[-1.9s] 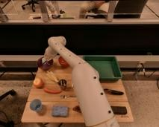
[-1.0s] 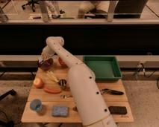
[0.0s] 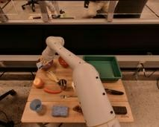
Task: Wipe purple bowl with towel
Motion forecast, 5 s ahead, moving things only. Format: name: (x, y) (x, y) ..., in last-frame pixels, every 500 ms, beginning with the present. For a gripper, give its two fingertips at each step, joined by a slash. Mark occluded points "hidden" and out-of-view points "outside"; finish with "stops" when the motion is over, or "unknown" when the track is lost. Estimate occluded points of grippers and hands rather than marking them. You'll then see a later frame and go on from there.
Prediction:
small blue-gray towel: (40, 65) (47, 65) (46, 64) (43, 61) (41, 61) (40, 63) (43, 65) (48, 65) (49, 62) (45, 60) (41, 62)
robot's right gripper: (42, 65)/(41, 64) (49, 65)/(48, 64) (51, 62)/(50, 62) (46, 58)/(45, 58) (43, 60)/(42, 59) (41, 63)/(40, 62) (44, 64)/(43, 63) (50, 64)/(49, 63) (51, 61)/(50, 60) (46, 59)/(45, 59) (43, 60)/(42, 60)

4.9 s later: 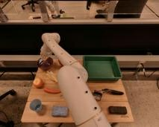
small blue-gray towel: (41, 61) (42, 65) (44, 63) (46, 61) (47, 60) (43, 62) (42, 61) (41, 60) (40, 62) (43, 64) (46, 65)
robot's right gripper: (43, 60)/(42, 59) (44, 64)/(43, 63) (51, 65)/(50, 64) (50, 61)/(50, 61) (47, 58)/(46, 57) (44, 60)/(43, 59) (44, 60)/(43, 59) (43, 59)/(42, 58) (43, 61)/(38, 57) (46, 63)/(35, 54) (47, 63)/(34, 54)

